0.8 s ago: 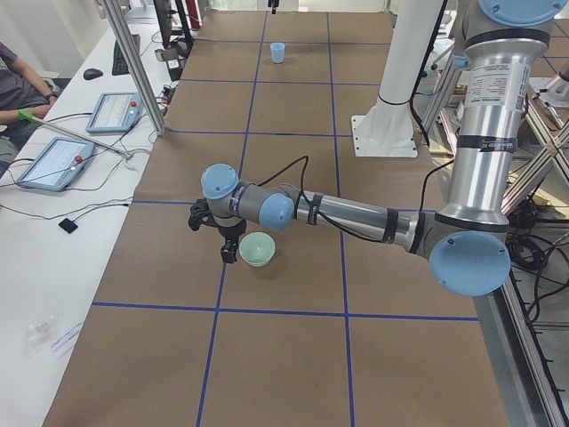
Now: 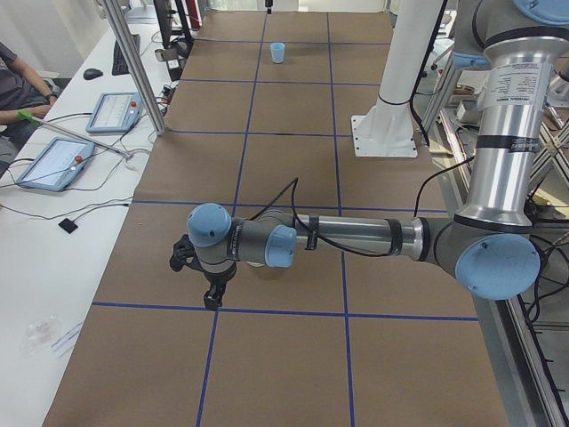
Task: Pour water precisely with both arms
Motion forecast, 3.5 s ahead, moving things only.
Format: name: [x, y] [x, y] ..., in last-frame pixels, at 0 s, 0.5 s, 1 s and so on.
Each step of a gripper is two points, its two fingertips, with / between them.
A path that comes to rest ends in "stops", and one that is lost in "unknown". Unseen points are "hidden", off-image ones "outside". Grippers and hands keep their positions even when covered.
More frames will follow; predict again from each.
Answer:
robot's left gripper: [222, 309]/[233, 278] [229, 320]/[238, 288] [231, 321]/[239, 288] [233, 317]/[239, 285] [234, 318]/[240, 285] [236, 319]/[242, 286] [234, 317]/[241, 285] [231, 315]/[239, 283]

